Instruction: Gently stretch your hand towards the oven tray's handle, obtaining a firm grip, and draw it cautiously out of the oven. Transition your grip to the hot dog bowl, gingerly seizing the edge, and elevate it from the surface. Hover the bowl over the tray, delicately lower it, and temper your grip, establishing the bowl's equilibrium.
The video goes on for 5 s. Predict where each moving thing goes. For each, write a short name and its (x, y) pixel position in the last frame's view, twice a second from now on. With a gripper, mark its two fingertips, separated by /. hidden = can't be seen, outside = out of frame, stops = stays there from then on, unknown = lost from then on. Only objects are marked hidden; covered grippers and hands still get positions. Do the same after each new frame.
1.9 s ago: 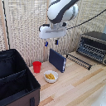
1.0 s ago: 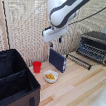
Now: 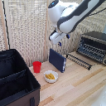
gripper: (68, 38)/(61, 44) (74, 36)/(67, 43) (80, 34)/(74, 42) (86, 34)/(80, 42) (89, 38)/(84, 45) (90, 41)/(85, 48) (90, 45)/(86, 52) (94, 44)/(90, 52) (96, 45)/(92, 51) (95, 48)/(93, 52) (95, 49)/(95, 49)

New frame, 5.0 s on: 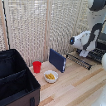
metal oven tray: (98, 47) (96, 48) (94, 49) (92, 49) (91, 49) stops
gripper: (95, 49)/(95, 49) (93, 50)/(93, 50) (86, 53)/(86, 53) (84, 54)/(84, 55) (84, 45)/(81, 51) (84, 37)/(80, 45) (82, 36)/(76, 43) (78, 35)/(72, 42) (73, 32)/(66, 39) (69, 33)/(61, 40) (63, 37)/(54, 42)

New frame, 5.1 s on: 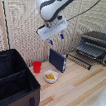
white bowl of food: (51, 77) (51, 77) (51, 77) (51, 77) (51, 77) (51, 77) (52, 77) (52, 77) (52, 77) (53, 76) (52, 76)
gripper: (62, 38)/(53, 43) (60, 46)/(50, 50) (61, 54)/(51, 58) (65, 60)/(56, 64) (70, 64)/(60, 67) (69, 69)/(59, 71) (68, 71)/(58, 72) (67, 74)/(57, 75) (66, 75)/(57, 77) (63, 76)/(59, 76) (60, 75)/(59, 75)

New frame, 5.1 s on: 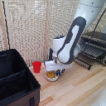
white bowl of food: (52, 76) (52, 68) (54, 57) (54, 46) (55, 37) (60, 32) (68, 29) (75, 32) (80, 39) (84, 45) (86, 48)
gripper: (60, 74)/(59, 74) (60, 66)/(59, 66) (62, 54)/(61, 54) (62, 43)/(61, 43) (62, 36)/(62, 36) (67, 31)/(66, 31) (75, 29)/(74, 29) (82, 33)/(82, 33) (87, 41)/(87, 41) (91, 46)/(90, 46) (93, 48)/(93, 48)

